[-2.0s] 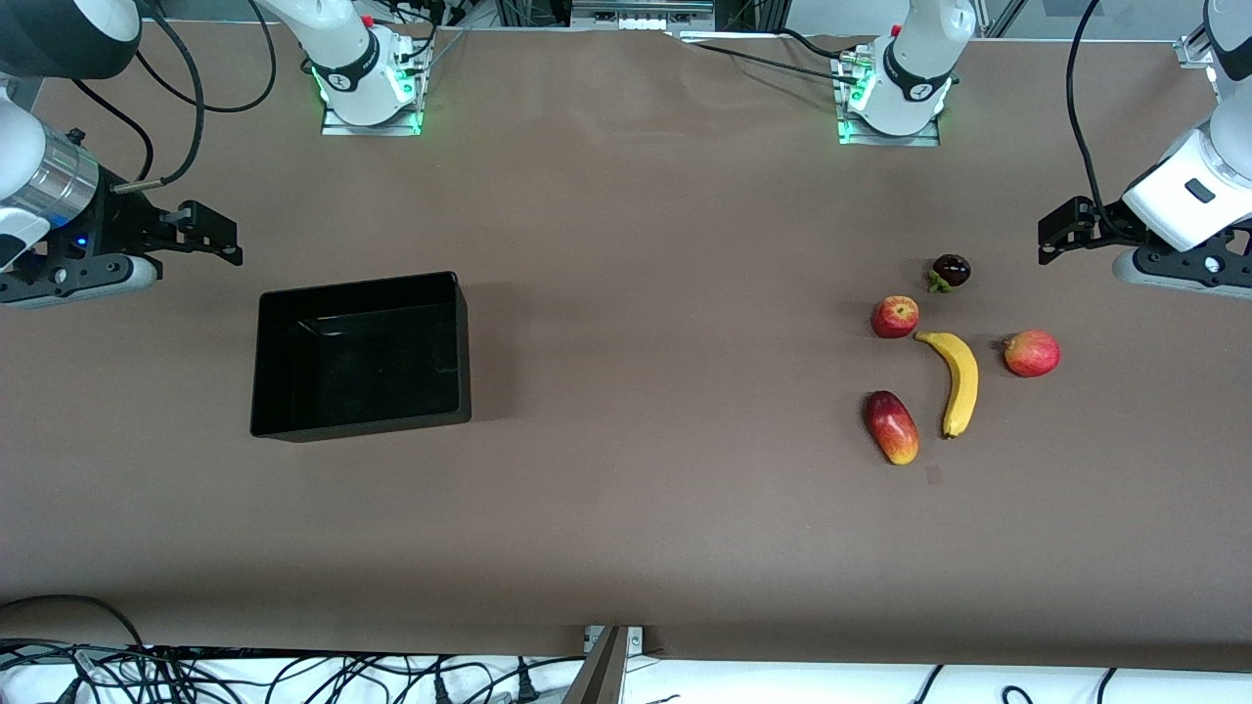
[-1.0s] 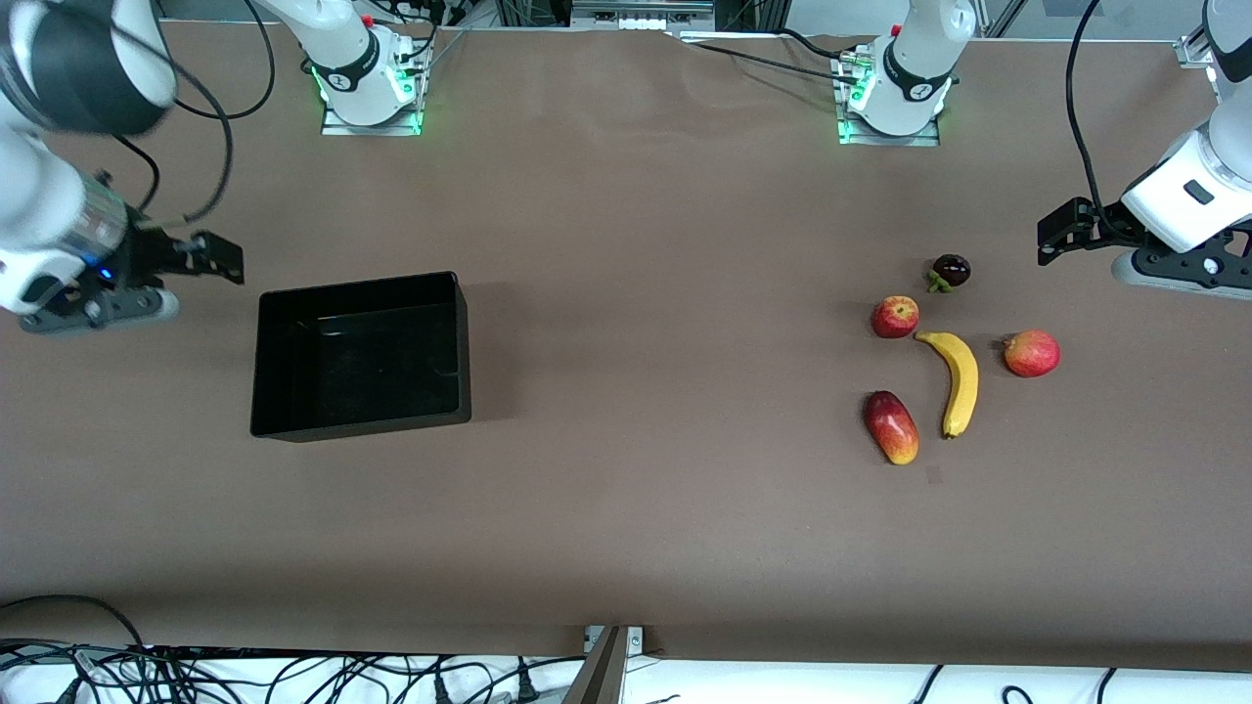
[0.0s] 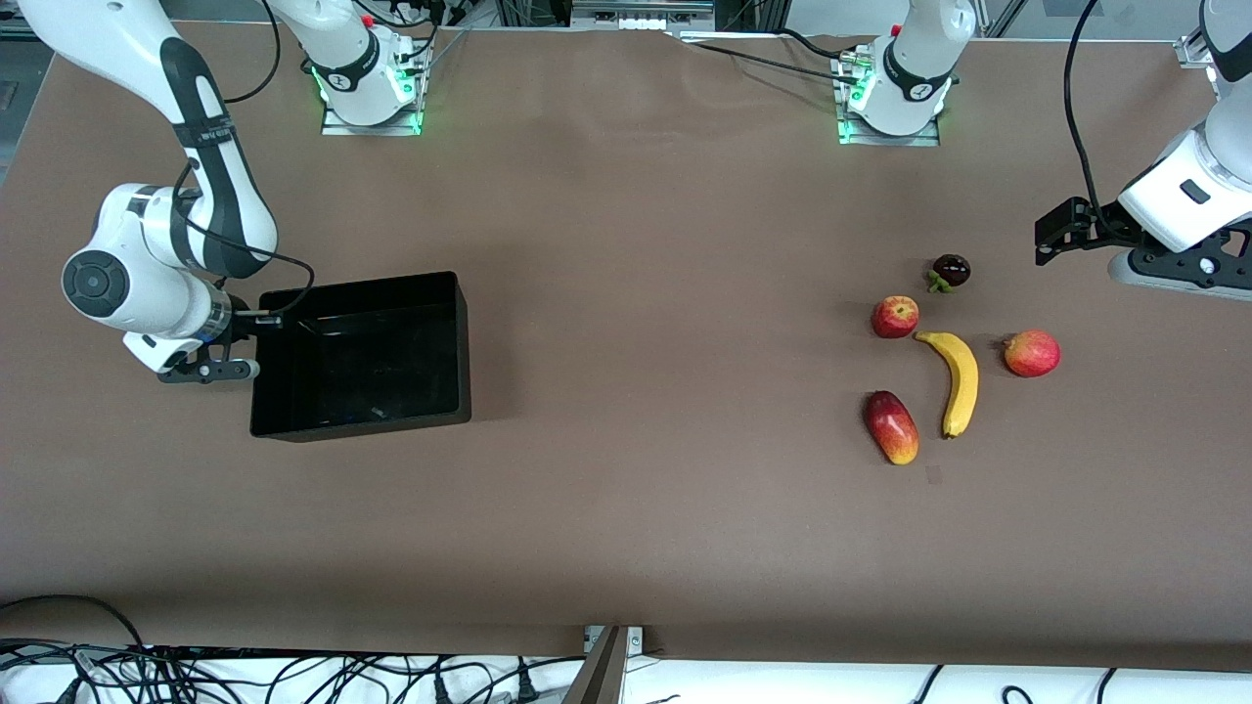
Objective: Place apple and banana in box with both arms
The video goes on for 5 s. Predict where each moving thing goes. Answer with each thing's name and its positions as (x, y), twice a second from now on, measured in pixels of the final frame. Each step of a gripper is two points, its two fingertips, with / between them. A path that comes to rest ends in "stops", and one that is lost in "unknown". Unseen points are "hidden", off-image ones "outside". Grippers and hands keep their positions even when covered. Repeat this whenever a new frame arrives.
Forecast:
black box: (362, 356) (365, 361) (399, 391) (588, 365) (709, 364) (744, 362) (750, 359) stops
robot's left gripper: (1041, 259)/(1122, 270) (1041, 259)/(1121, 270) (1040, 260)/(1121, 270) (1041, 260)/(1122, 271) (1041, 260)/(1122, 271) (1041, 260)/(1122, 271) (1039, 260)/(1119, 271) (981, 294)/(1050, 307) (903, 306)/(959, 322) (886, 302)/(933, 326) (879, 304)/(920, 327)
robot's right gripper: (244, 333)/(288, 331) (275, 337)/(277, 337) (305, 364)/(307, 364) (486, 335)/(488, 335) (619, 319)/(622, 319) (662, 314)/(664, 314) (663, 313)/(665, 313) (658, 312)/(676, 313) (566, 322)/(629, 322) (366, 305)/(435, 304) (240, 241)/(311, 236)

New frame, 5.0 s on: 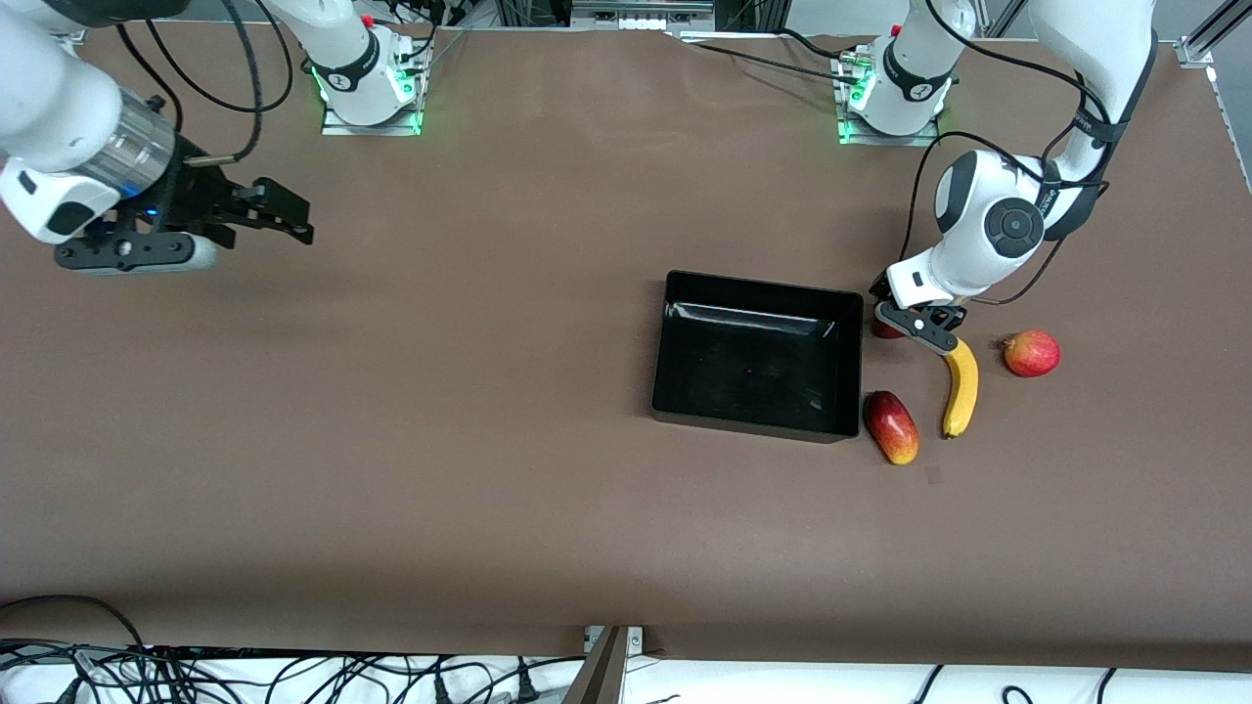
red apple: (892, 319) (890, 309) (879, 304) (825, 320) (792, 327) stops
yellow banana: (957, 379) (957, 379) (957, 379) (957, 379) (957, 379) (957, 379) (957, 379) (954, 379) (953, 377) (944, 364) (879, 341)
robot's left gripper: (879, 305)/(919, 327) (897, 307)/(930, 325) (850, 294)/(889, 305) (791, 316)/(827, 322) (775, 320)/(812, 326) (781, 318)/(834, 325) (928, 354)/(991, 359) (947, 380)/(998, 390) (951, 384)/(970, 389) (971, 372)/(991, 377) (880, 346)/(900, 351)
robot's right gripper: (237, 241)/(309, 236) (193, 246)/(267, 241) (176, 245)/(253, 241) (162, 254)/(239, 252) (167, 259)/(244, 256) (180, 255)/(257, 250) stops

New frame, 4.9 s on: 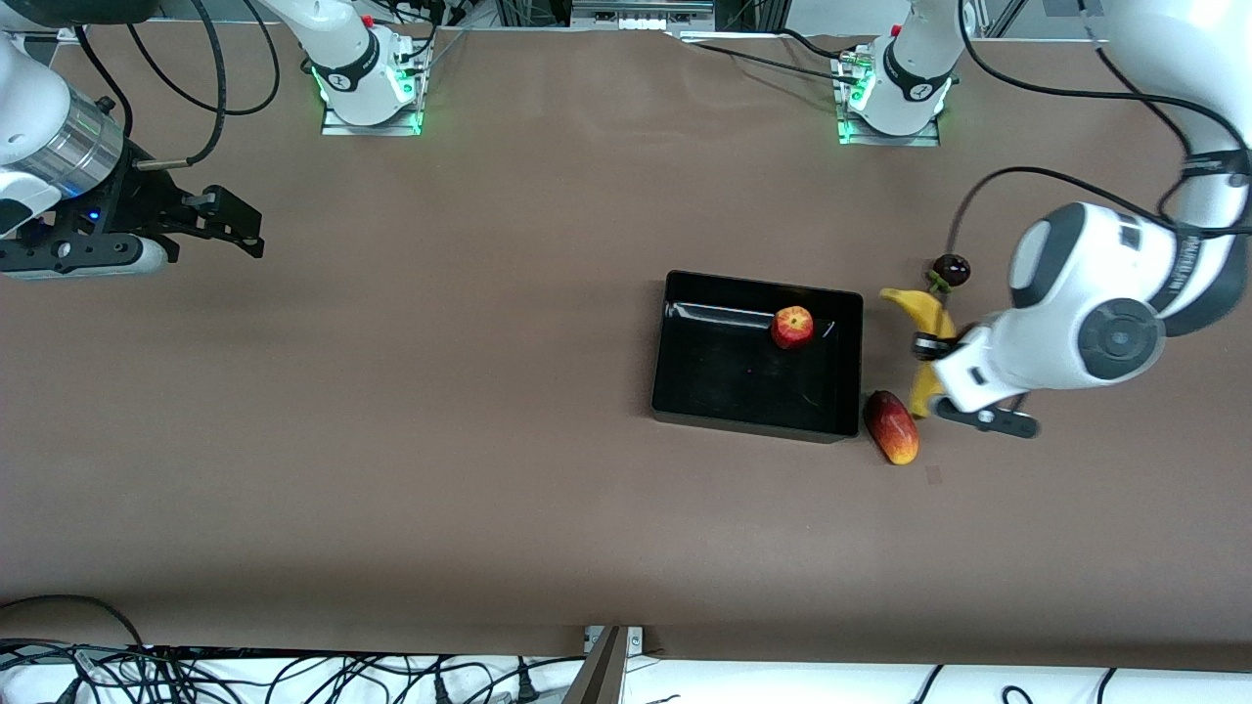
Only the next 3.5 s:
yellow banana: (925, 346) (749, 326) (728, 339) (732, 348) stops
robot's left gripper: (920, 354)/(941, 358) (742, 330)/(762, 333) (726, 343)/(744, 346) (728, 353)/(767, 356) (825, 342)/(891, 337) (906, 315)/(980, 319) (1014, 289)/(1091, 302) (1027, 260)/(1107, 273)

